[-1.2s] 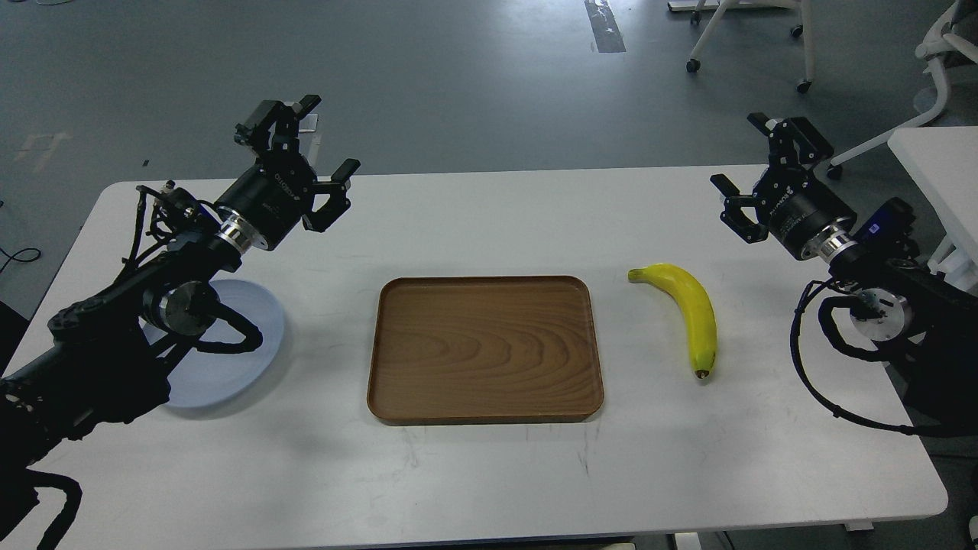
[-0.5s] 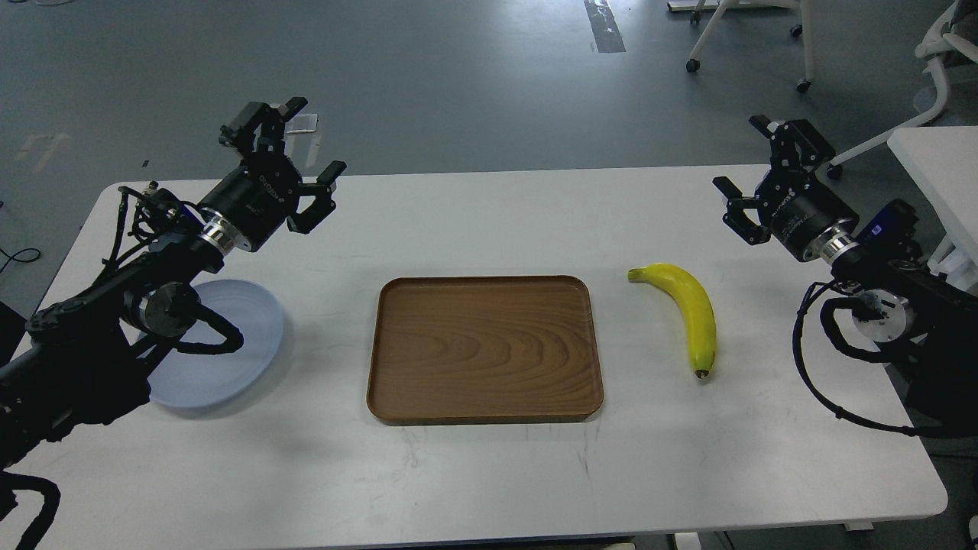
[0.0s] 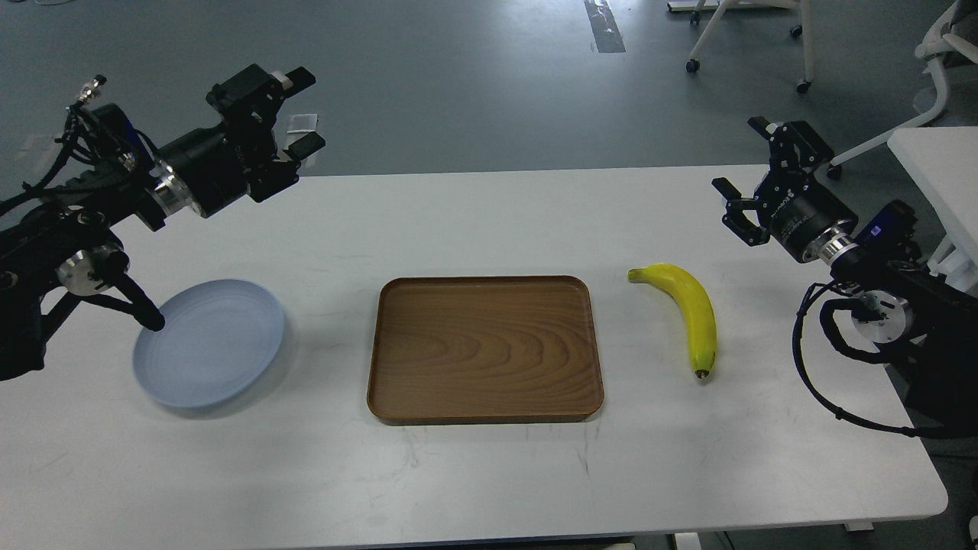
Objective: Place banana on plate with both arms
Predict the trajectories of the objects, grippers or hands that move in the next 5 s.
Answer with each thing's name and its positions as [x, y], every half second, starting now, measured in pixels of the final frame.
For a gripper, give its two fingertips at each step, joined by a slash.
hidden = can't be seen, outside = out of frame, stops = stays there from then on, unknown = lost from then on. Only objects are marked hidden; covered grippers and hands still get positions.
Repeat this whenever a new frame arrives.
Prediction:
light blue plate: [209, 344] [209, 344] [209, 344] [209, 344] [208, 347] [219, 332] [295, 319] [421, 327] [479, 340] stops
robot's left gripper: [302, 67]/[317, 128] [272, 246]/[226, 232] [148, 328]/[90, 319] [160, 339]/[117, 338] [145, 342]/[142, 342] [142, 340]/[142, 340] [242, 245]/[242, 245] [412, 260]/[412, 260] [436, 294]/[436, 294] [434, 298]/[434, 297] [455, 278]/[413, 264]
robot's right gripper: [758, 118]/[721, 174] [755, 120]/[719, 177] [751, 120]/[715, 177] [753, 122]/[717, 178] [752, 122]/[717, 178] [751, 123]/[716, 179] [750, 123]/[715, 179] [758, 92]/[720, 151] stops

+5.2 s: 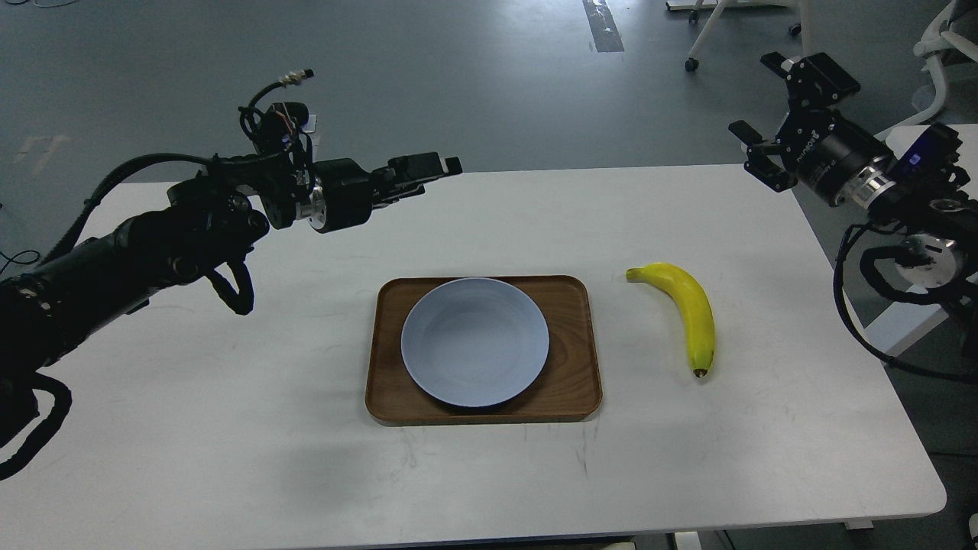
yellow banana: [686, 310] [686, 310] [686, 310] [686, 310] [686, 310] [714, 290] [634, 231] [539, 277] [498, 313] [490, 327] [487, 330]
robot's left gripper: [460, 167]/[424, 187] [351, 5]/[377, 76] [326, 16]/[355, 85] [324, 18]/[353, 87] [324, 18]/[353, 87] [324, 17]/[353, 86] [316, 9]/[347, 80] stops
robot's right gripper: [772, 55]/[738, 119] [653, 166]/[689, 188] [688, 276]/[737, 266] [674, 294]/[721, 283] [680, 307]/[698, 303] [702, 293]/[714, 291] [636, 218]/[648, 214] [499, 274]/[511, 269] [493, 309]/[507, 304] [481, 315]/[516, 306] [477, 265]/[522, 266]

